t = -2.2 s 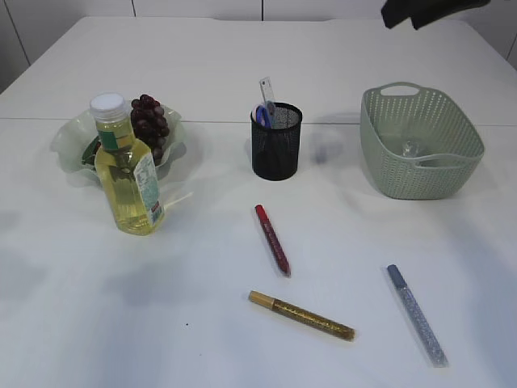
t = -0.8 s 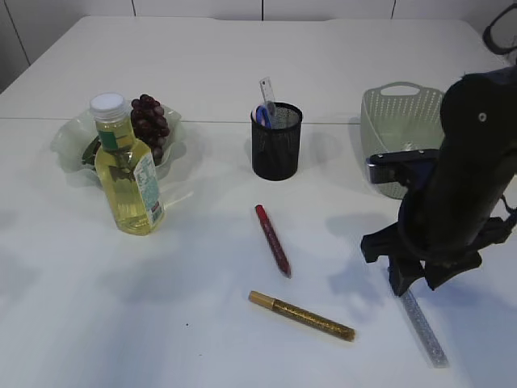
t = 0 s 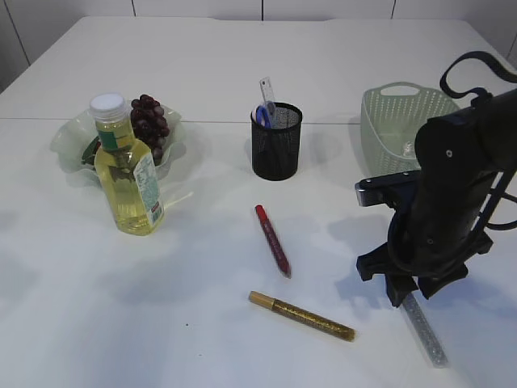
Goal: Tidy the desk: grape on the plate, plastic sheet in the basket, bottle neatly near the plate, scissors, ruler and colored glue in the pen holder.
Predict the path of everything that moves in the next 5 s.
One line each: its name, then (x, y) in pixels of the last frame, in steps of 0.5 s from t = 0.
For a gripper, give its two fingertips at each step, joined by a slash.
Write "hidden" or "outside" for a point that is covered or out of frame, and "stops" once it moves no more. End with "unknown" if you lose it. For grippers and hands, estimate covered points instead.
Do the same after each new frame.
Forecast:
silver glitter glue pen: (417, 315) (414, 316) (412, 316) (362, 219) (317, 133) (277, 57) (280, 86) (280, 120) (281, 134) stops
robot's right gripper: (394, 300)/(422, 292) (391, 308)/(418, 301) (400, 304)/(406, 302) (355, 214)/(360, 214) (307, 62)/(310, 64) (273, 44)/(276, 45) (275, 61)/(278, 60) (272, 86)/(281, 80) (277, 71)/(292, 71) (304, 43)/(322, 45) (299, 87)/(321, 82)

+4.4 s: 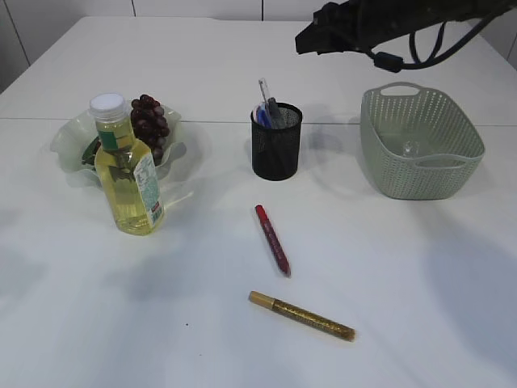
robot's right gripper: (298, 47)/(316, 48) (309, 80)/(331, 77) (298, 164)/(321, 153) (296, 263)/(311, 245) (288, 293)/(298, 272) (284, 316)/(293, 291) (280, 321)/(289, 296) (283, 320)/(290, 298) (285, 317)/(290, 301) (286, 312)/(288, 305) (285, 306)/(287, 300)

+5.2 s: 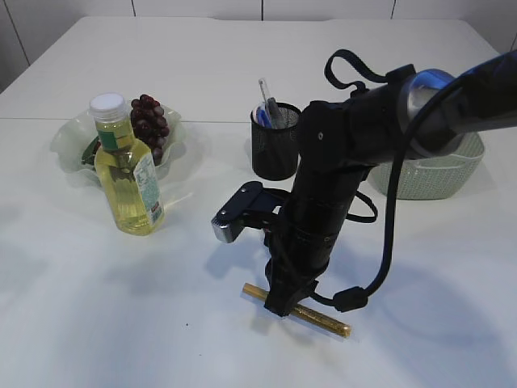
gold glitter glue pen: (296, 310) (299, 200) (302, 91) (303, 44) (301, 44) (287, 74) (281, 83) (285, 109) (288, 133) (288, 133) hidden
robot's right gripper: (279, 309)/(282, 303) (268, 253)/(271, 250) (278, 88)/(280, 89) (301, 7)/(303, 7) (296, 34)/(299, 33) (282, 64)/(284, 63) (274, 73)/(277, 71) (271, 73)/(280, 69) (279, 58)/(291, 60) (253, 115)/(274, 113) (259, 205)/(280, 199)

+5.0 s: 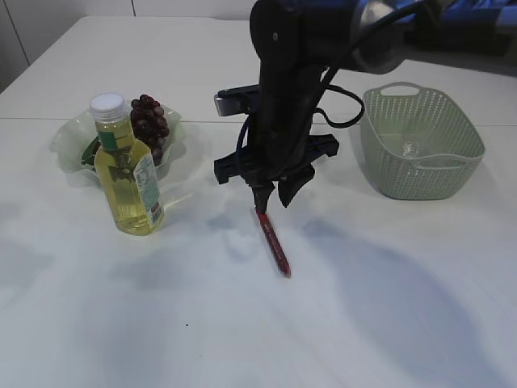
red glitter glue pen: (273, 240) (273, 240) (273, 240) (273, 240) (273, 240) (268, 198) (261, 147) (265, 99) (287, 57) (286, 71) (279, 105)
robot's right gripper: (259, 207)/(281, 201) (246, 214)/(269, 207) (267, 211)/(289, 206) (256, 220)/(278, 214) (258, 236)/(280, 229) (265, 233)/(270, 231) (249, 174)/(253, 174) (258, 76)/(260, 79) (283, 48)/(285, 48) (280, 62)/(282, 62) (277, 72)/(281, 70)

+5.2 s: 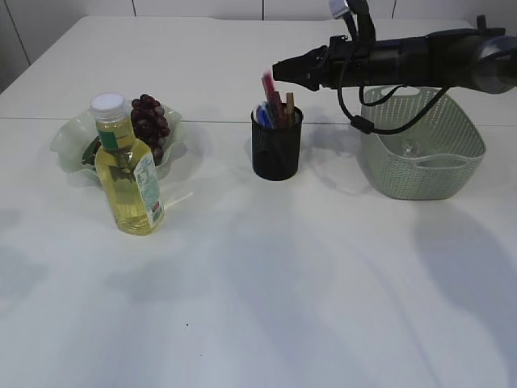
red glitter glue pen: (276, 116) (281, 130) stops
robot's right gripper: (275, 73)/(282, 70) (277, 62)/(284, 64) (365, 71)/(381, 72) (447, 90)/(468, 88) outside outside stops

